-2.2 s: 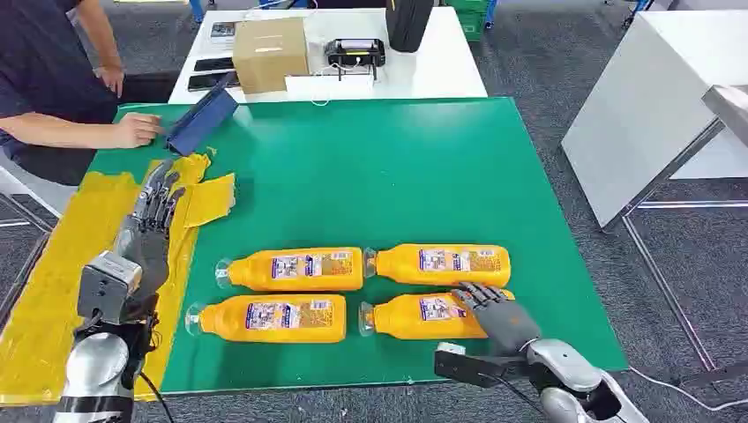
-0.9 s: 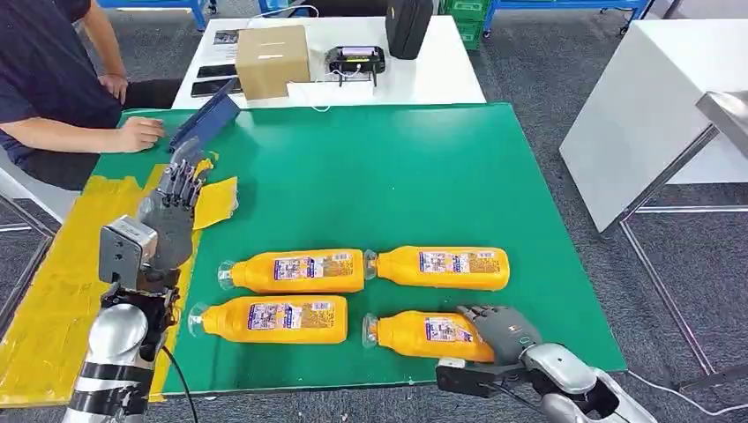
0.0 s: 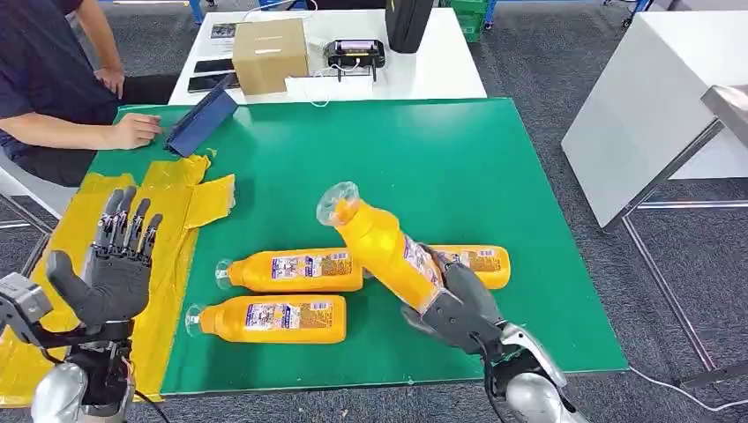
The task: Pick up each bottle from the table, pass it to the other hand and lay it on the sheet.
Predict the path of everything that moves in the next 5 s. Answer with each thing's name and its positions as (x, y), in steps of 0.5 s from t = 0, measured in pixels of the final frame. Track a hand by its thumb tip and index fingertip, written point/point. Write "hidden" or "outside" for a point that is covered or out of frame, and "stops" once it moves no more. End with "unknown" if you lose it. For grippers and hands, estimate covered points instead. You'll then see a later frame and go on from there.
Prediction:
orange juice bottle: (388, 254) (390, 193) (376, 211) (325, 242) (316, 254) (296, 280) (283, 296) (280, 298) (279, 294) (240, 270) (176, 232)
left robot hand: (56, 255)/(117, 190) (122, 259)/(160, 181) (219, 278)/(214, 185) (253, 308)/(237, 201) (255, 320)/(236, 215) (256, 315)/(260, 221) (259, 309)/(265, 236) (257, 306)/(244, 252) (242, 294)/(225, 244) (221, 271)/(203, 223) (196, 243)/(178, 193)
right robot hand: (404, 308)/(423, 248) (382, 258)/(430, 208) (377, 276)/(415, 219) (351, 301)/(359, 229) (348, 310)/(341, 239) (335, 323)/(317, 254) (325, 332)/(303, 265) (325, 335)/(304, 269) (337, 344)/(329, 272) (353, 343)/(349, 270) (372, 337)/(365, 265)
human hand on the right: (98, 77)/(119, 97) (96, 76)/(117, 96) (100, 76)/(119, 95) (111, 76)/(122, 92) (116, 72)/(123, 86) (108, 75)/(122, 91) (100, 76)/(121, 96) stops

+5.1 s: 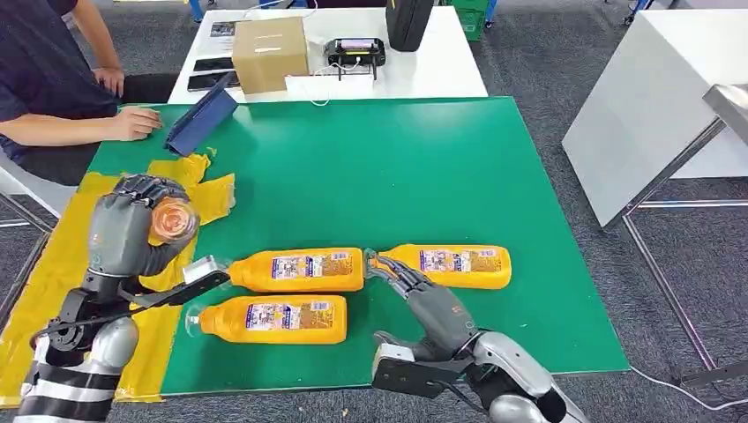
orange juice bottle: (164, 224) (144, 246) (134, 256) (137, 252) (115, 235) (61, 167) (56, 129) (91, 129) (126, 129) (142, 130) (146, 132)
orange juice bottle: (270, 319) (270, 319) (269, 317) (269, 319) (269, 320) (269, 319) (269, 319) (269, 319) (269, 319) (277, 321) (290, 324)
orange juice bottle: (293, 270) (293, 270) (293, 270) (317, 269) (335, 268) (337, 268) (337, 268) (337, 268) (337, 268) (337, 265) (339, 261)
orange juice bottle: (441, 265) (441, 265) (441, 265) (464, 263) (482, 262) stops
left robot hand: (191, 237)/(173, 187) (188, 263)/(193, 223) (187, 275)/(205, 241) (201, 259)/(215, 202) (220, 230)/(217, 164) (182, 189)/(198, 133) (148, 170)/(186, 117) (142, 168)/(184, 112) (136, 167)/(183, 108) (128, 161)/(176, 102) (119, 153)/(166, 96)
right robot hand: (376, 335)/(368, 264) (373, 335)/(365, 261) (368, 338)/(362, 266) (359, 332)/(358, 270) (348, 320)/(352, 263) (313, 297)/(326, 245) (284, 297)/(298, 249) (270, 318)/(279, 272) (257, 340)/(259, 295) (263, 349)/(262, 303) (283, 352)/(280, 302)
human hand on the left: (153, 112)/(162, 124) (152, 112)/(160, 123) (141, 111)/(151, 122) (118, 165)/(103, 187) (84, 192)/(62, 231) (45, 158)/(70, 193) (47, 137)/(92, 161) (76, 131)/(108, 152) (105, 125)/(124, 142) (119, 124)/(133, 139) (124, 127)/(136, 142)

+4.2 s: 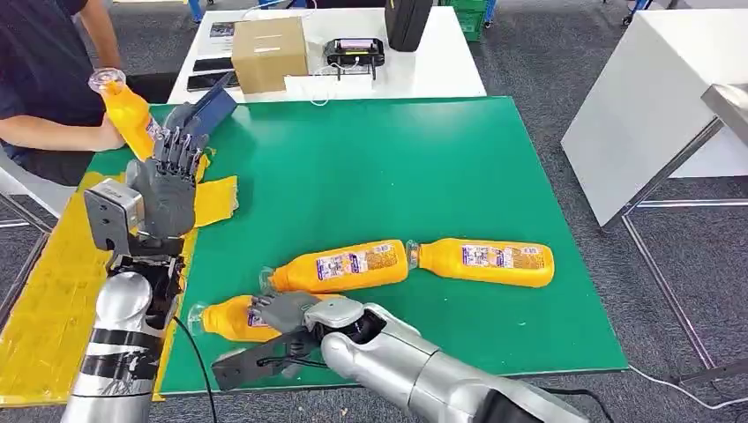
orange juice bottle: (269, 319) (282, 322) (296, 326) (307, 329) (310, 333) (308, 333) (319, 310) (341, 275) (362, 247) (383, 220) (327, 245)
left robot hand: (133, 166)/(182, 106) (124, 158)/(172, 100) (115, 149)/(162, 93) (108, 142)/(155, 88) (108, 141)/(157, 89) (108, 145)/(157, 93) (90, 172)/(140, 119) (62, 213)/(113, 158) (147, 248)/(171, 164) (231, 284)/(228, 171) (244, 292)/(246, 175)
right robot hand: (251, 348)/(251, 304) (271, 350)/(269, 303) (291, 352)/(287, 302) (308, 354)/(302, 302) (318, 354)/(307, 303) (319, 351)/(309, 302) (319, 340)/(338, 286) (321, 326)/(386, 259) (343, 293)/(399, 235) (365, 261)/(411, 210) (330, 290)/(349, 225)

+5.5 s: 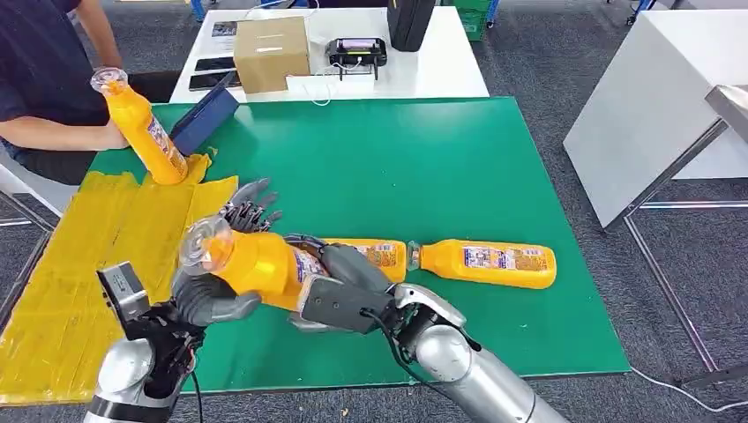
orange juice bottle: (271, 271) (267, 285) (269, 287) (269, 289) (248, 271) (215, 251) (177, 248) (179, 263) (201, 262) (199, 274) (202, 273)
left robot hand: (257, 299)/(264, 180) (252, 292)/(269, 178) (256, 283)/(243, 226) (256, 285)/(243, 229) (249, 266)/(226, 219) (230, 251)/(201, 207) (209, 268)/(210, 220) (210, 289)/(231, 240) (224, 288)/(250, 228) (239, 264)/(267, 194) (233, 226)/(267, 162)
right robot hand: (294, 319)/(288, 240) (286, 332)/(280, 254) (288, 335)/(285, 259) (288, 335)/(295, 263) (312, 323)/(319, 241) (344, 298)/(344, 230) (359, 288)/(355, 227) (369, 273)/(365, 218) (367, 264)/(373, 214) (365, 268)/(372, 220) (351, 277)/(357, 226)
human hand on the left: (122, 124)/(134, 138) (122, 124)/(134, 138) (122, 124)/(134, 138) (122, 124)/(134, 138) (122, 124)/(134, 138) (122, 124)/(134, 138) (122, 124)/(134, 138) (122, 124)/(134, 138) (122, 124)/(134, 138) (122, 132)/(133, 146) (125, 170)/(123, 189)

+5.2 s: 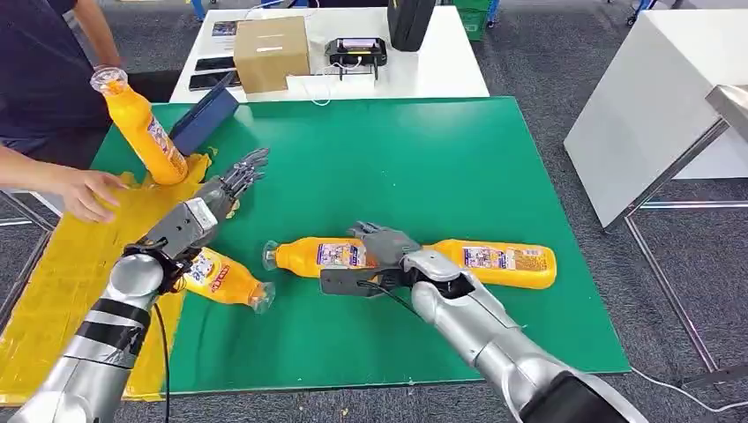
orange juice bottle: (203, 272) (192, 262) (130, 205) (62, 137) (93, 120) stops
orange juice bottle: (338, 259) (337, 265) (344, 251) (369, 188) (372, 164) (260, 226) (233, 240) (234, 240) (241, 235) (207, 255) (183, 274)
left robot hand: (231, 210)/(267, 150) (231, 204)/(271, 142) (217, 201)/(261, 143) (169, 195)/(220, 149) (213, 222)/(226, 153) (243, 257)/(244, 176) (240, 267)/(250, 191) (235, 266)/(243, 209) (224, 260)/(235, 203) (199, 278)/(215, 228) (186, 290)/(209, 240)
right robot hand: (345, 280)/(351, 229) (348, 289)/(351, 246) (353, 281)/(362, 238) (372, 248)/(399, 199) (363, 234)/(404, 175) (297, 290)/(303, 219) (282, 305)/(280, 230) (301, 315)/(299, 235) (350, 335)/(346, 245) (416, 322)/(425, 231) (481, 306)/(496, 223)
human hand on the left: (126, 186)/(119, 206) (154, 221)/(129, 252) (106, 188)/(89, 224) (78, 161)/(88, 192) (103, 147)/(122, 173) (97, 146)/(112, 169) (119, 121)/(127, 135) (164, 92)/(175, 103) stops

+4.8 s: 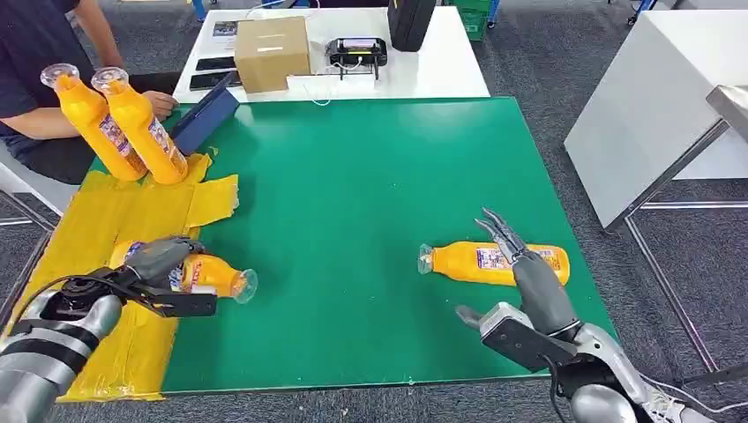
orange juice bottle: (97, 124) (97, 124) (97, 124) (98, 125) (100, 126) (102, 126) (106, 127) stops
orange juice bottle: (181, 271) (185, 278) (187, 279) (135, 243) (84, 206) (58, 170) (72, 135) (79, 122) stops
orange juice bottle: (498, 264) (498, 264) (498, 264) (495, 266) (492, 269) (465, 261) (402, 239) (343, 244) (302, 275) (291, 300) (290, 308)
left robot hand: (181, 292)/(201, 247) (193, 286)/(222, 230) (209, 250)/(231, 210) (207, 244)/(236, 200) (206, 237)/(240, 191) (205, 238)/(243, 185) (205, 247)/(242, 186) (244, 272)/(257, 191) (273, 303)/(281, 197) (276, 337)/(300, 211) (280, 352)/(316, 235)
right robot hand: (458, 310)/(477, 220) (515, 300)/(526, 229) (532, 294)/(547, 235) (523, 294)/(533, 241) (514, 294)/(518, 247) (482, 292)/(488, 244) (417, 284)/(433, 228) (368, 297)/(379, 231) (338, 324)/(341, 252) (323, 348)/(323, 270) (316, 360)/(316, 279)
human hand on the left: (166, 95)/(176, 105) (159, 89)/(171, 97) (19, 98)/(37, 117) (22, 122)/(39, 149) (26, 147)/(41, 182) (42, 158)/(56, 193) (75, 149)/(92, 175) (78, 137)/(90, 154) (128, 115)/(138, 126) (166, 103)/(177, 112) (166, 103)/(176, 112)

